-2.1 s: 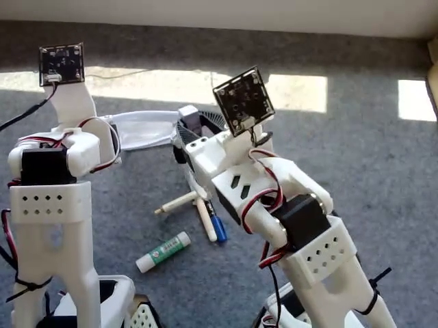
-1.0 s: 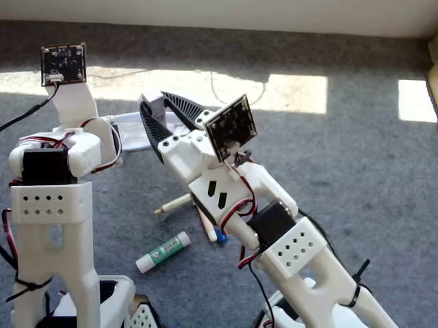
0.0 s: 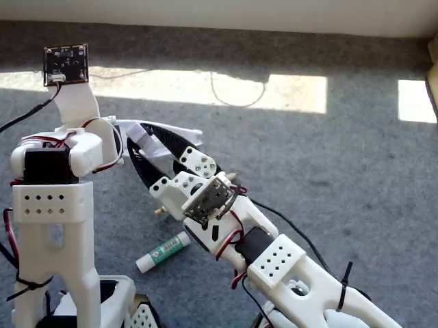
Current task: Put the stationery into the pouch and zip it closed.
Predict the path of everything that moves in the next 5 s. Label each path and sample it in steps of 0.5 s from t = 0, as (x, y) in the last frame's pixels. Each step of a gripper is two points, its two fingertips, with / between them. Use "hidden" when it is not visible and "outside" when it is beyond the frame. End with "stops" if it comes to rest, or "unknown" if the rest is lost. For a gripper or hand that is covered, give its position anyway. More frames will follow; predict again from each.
translucent white zipper pouch: (153, 138) (154, 136) (155, 135) (154, 133) (155, 130) (159, 123) (153, 127) (149, 129) stops
small lavender box: (149, 141) (141, 134) (134, 127) (133, 126) (132, 126) hidden hidden hidden hidden hidden hidden
coiled white cable: (186, 183) (187, 180) (188, 178) hidden hidden hidden hidden (185, 171) stops
right gripper: (129, 137)/(141, 124) (130, 141)/(145, 123) (132, 144)/(150, 122) (136, 144)/(145, 133) (140, 136)/(144, 132) (143, 117)/(147, 113) (171, 118)/(176, 115) (199, 121)/(203, 117) (218, 130)/(223, 126) (219, 150)/(228, 149) (213, 163)/(228, 167)

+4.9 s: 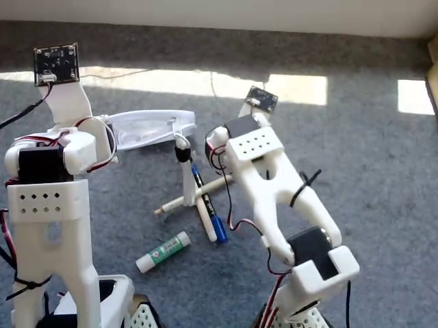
cream pen: (196, 194) (196, 194) (196, 195) (198, 197) (203, 198) (211, 199) (217, 201) (222, 197) (217, 181) (184, 146) (150, 113)
right gripper: (214, 162)/(229, 165) (211, 166)/(227, 174) (209, 170)/(226, 181) (213, 171)/(226, 181) (218, 170)/(229, 178) (222, 168)/(235, 174) (224, 165)/(237, 169) (224, 157)/(237, 160) (217, 141)/(230, 140) (175, 111)/(188, 105) (138, 82)/(152, 74)

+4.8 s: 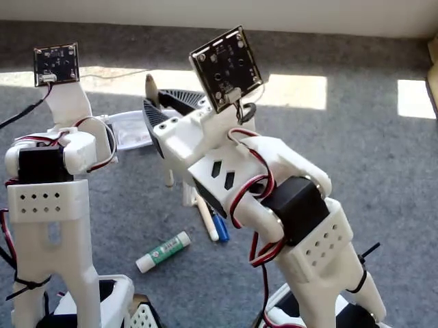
translucent white zipper pouch: (149, 129) (149, 129) (149, 129) (149, 129) (149, 131) (149, 132) (147, 131) (139, 128) (120, 128) (110, 134) (108, 135)
cream pen: (159, 131) (137, 85) (129, 82) (140, 105) (146, 120) (148, 131) (142, 135) (133, 135) (115, 136) (102, 141) (100, 142)
coiled white cable: (185, 171) (185, 171) (185, 171) hidden (185, 171) (185, 171) (183, 170) (174, 168) (155, 166) (154, 168) (153, 169)
left gripper: (103, 133)/(108, 131) (103, 133)/(108, 131) (103, 133)/(108, 131) (103, 133)/(108, 131) (103, 133)/(108, 132) (103, 133)/(108, 132) (101, 133)/(106, 132) (91, 134)/(96, 133) (73, 137)/(78, 135) (67, 142)/(73, 140) (66, 144)/(71, 142)
right gripper: (146, 100)/(159, 92) (126, 55)/(142, 46) (116, 54)/(130, 45) (128, 88)/(141, 79) (135, 110)/(148, 101) (143, 125)/(158, 116) (163, 136)/(188, 120) (198, 138)/(224, 125) (198, 156)/(222, 145) (196, 174)/(216, 164) (197, 178)/(214, 170)

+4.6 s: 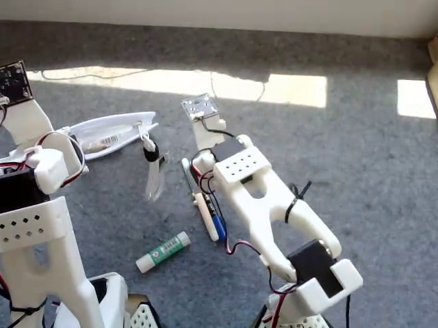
translucent white zipper pouch: (108, 135) (107, 135) (107, 136) (106, 136) (119, 133) (125, 133) (128, 133) stops
cream pen: (100, 142) (99, 143) (99, 143) (99, 143) (112, 140) (117, 140) (120, 140) stops
blue marker: (209, 202) (212, 202) (216, 203) (219, 204) (223, 177) (224, 159) (214, 142) (187, 126) (159, 111) (138, 107) (135, 124)
coiled white cable: (154, 169) (153, 169) (153, 170) (152, 171) (168, 166) (172, 169) (174, 171) stops
left gripper: (66, 143)/(72, 141) (66, 144)/(71, 142) (65, 145)/(71, 143) (64, 146)/(70, 143) (78, 141)/(83, 139) (83, 139)/(88, 137) (86, 138)/(91, 136) stops
right gripper: (195, 177)/(215, 168) (198, 178)/(214, 171) (201, 179)/(213, 174) (203, 180)/(212, 176) (209, 152)/(218, 148) (214, 133)/(225, 129) (207, 117)/(219, 113) (181, 106)/(196, 101) (156, 95)/(173, 90) (135, 92)/(151, 87) (136, 115)/(151, 112)

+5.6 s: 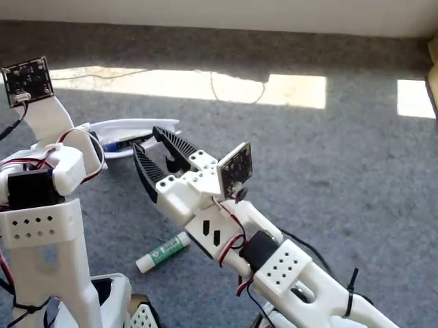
translucent white zipper pouch: (130, 137) (113, 133) (94, 132) (94, 132) (94, 132) (95, 132) (95, 133) (100, 133) (122, 135) (141, 135) (141, 135)
cream pen: (122, 141) (105, 137) (88, 137) (88, 137) (88, 137) (88, 137) (88, 137) (93, 138) (115, 137) (133, 136) (133, 136)
blue marker: (131, 141) (113, 140) (96, 142) (96, 142) (96, 142) (96, 142) (96, 142) (101, 142) (122, 142) (140, 141) (140, 141)
pastel pink and blue pen: hidden (198, 200) (198, 200) (198, 200) (198, 200) (198, 200) (199, 199) (210, 188) (219, 173) (224, 163) (232, 153)
coiled white cable: (175, 180) (161, 174) (143, 168) (142, 167) (142, 167) (143, 168) (144, 167) (147, 168) (169, 174) (186, 179) (182, 176)
left gripper: (87, 139)/(92, 137) (69, 141)/(75, 139) (52, 144)/(58, 141) (52, 144)/(58, 141) (52, 144)/(58, 141) (52, 144)/(58, 141) (52, 144)/(58, 141) (58, 143)/(63, 141) (80, 141)/(86, 139) (99, 139)/(104, 138) (99, 139)/(104, 138)
right gripper: (134, 143)/(155, 128) (164, 144)/(186, 133) (170, 156)/(191, 146) (176, 179)/(196, 168) (181, 187)/(200, 177) (183, 187)/(201, 178) (187, 182)/(199, 177) (198, 166)/(207, 163) (210, 148)/(219, 146) (218, 135)/(228, 134) (226, 121)/(238, 120)

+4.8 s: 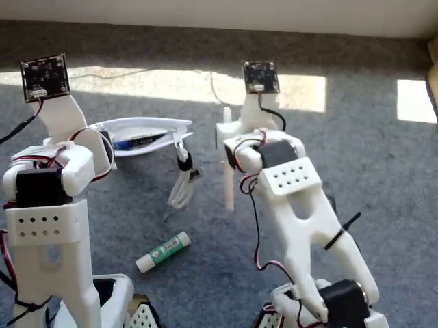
translucent white zipper pouch: (141, 135) (141, 135) (141, 135) (141, 135) (141, 135) (141, 136) (141, 139) (142, 144) (141, 144) (132, 139) (123, 138)
pastel pink and blue pen: (229, 159) (237, 145) (221, 131) (202, 112) (174, 115) (153, 116) (144, 131) (133, 147) (134, 145) (128, 141) (119, 140)
coiled white cable: (183, 177) (182, 175) (185, 177) (182, 175) (182, 176) (183, 179) (182, 182) (178, 196) (182, 193) (174, 180) (164, 170)
left gripper: (99, 139)/(104, 138) (99, 139)/(104, 138) (99, 139)/(104, 138) (99, 139)/(104, 138) (99, 139)/(104, 138) (99, 139)/(104, 138) (99, 139)/(104, 138) (99, 140)/(104, 138) (98, 140)/(103, 139) (89, 141)/(94, 139) (79, 140)/(84, 138)
right gripper: (222, 128)/(233, 127) (231, 109)/(245, 109) (217, 103)/(234, 100) (202, 87)/(222, 83) (173, 95)/(194, 90) (152, 99)/(171, 94) (145, 120)/(161, 115) (131, 150)/(142, 139) (139, 156)/(154, 140) (156, 163)/(172, 147) (167, 172)/(182, 156)

